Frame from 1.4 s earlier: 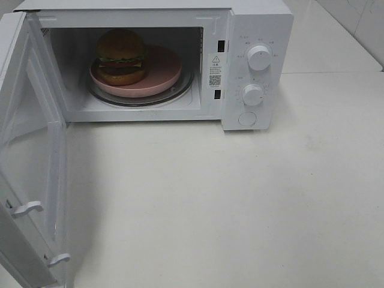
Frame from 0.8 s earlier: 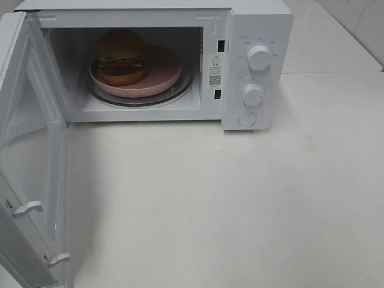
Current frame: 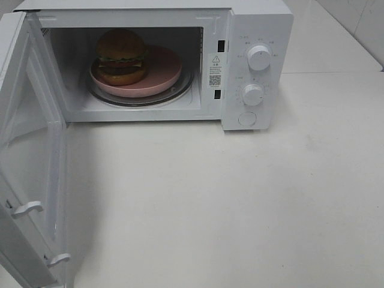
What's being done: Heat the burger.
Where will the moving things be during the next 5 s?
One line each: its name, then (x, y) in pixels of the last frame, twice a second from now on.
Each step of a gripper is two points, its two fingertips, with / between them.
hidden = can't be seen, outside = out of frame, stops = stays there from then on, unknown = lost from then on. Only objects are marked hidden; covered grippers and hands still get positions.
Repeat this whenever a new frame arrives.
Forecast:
white microwave door: (22, 144) (42, 142) (109, 112) (122, 84) (125, 76) (126, 74) stops
left gripper: outside outside (11, 60)/(81, 70) (88, 50)/(145, 54) (121, 45)/(181, 46) (143, 41)/(208, 41) (151, 38)/(216, 39) (132, 70)/(193, 77) (101, 124)/(158, 141) outside outside

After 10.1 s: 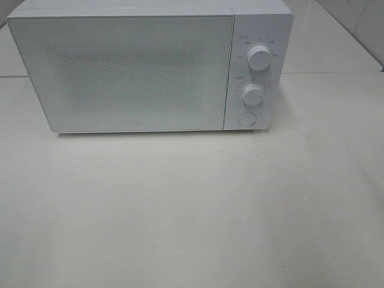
right gripper: outside (375, 37)/(383, 36) (319, 77)/(357, 75) (271, 106)/(331, 104) (251, 99)/(309, 98) (236, 91)/(290, 91) (232, 89)/(284, 89) (228, 93)/(277, 93) (230, 91)/(276, 91) (237, 91)/(270, 92) (242, 91)/(264, 94)

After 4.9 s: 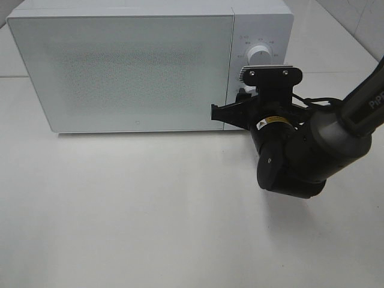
right gripper: (242, 92)/(264, 93) (243, 89)/(263, 97) (248, 86)/(258, 103) (255, 84)/(251, 105) (255, 84)/(250, 105) (255, 84)/(251, 105) (248, 95)/(251, 103) (241, 110)/(252, 101) (233, 124)/(252, 98) (286, 137)/(312, 110) (339, 150)/(372, 121)

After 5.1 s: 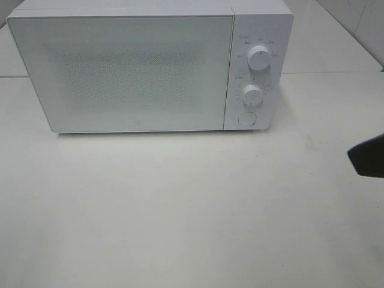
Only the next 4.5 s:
right gripper: (349, 153)/(383, 123) outside outside outside outside outside outside outside (353, 61)/(383, 58) (339, 79)/(383, 77)

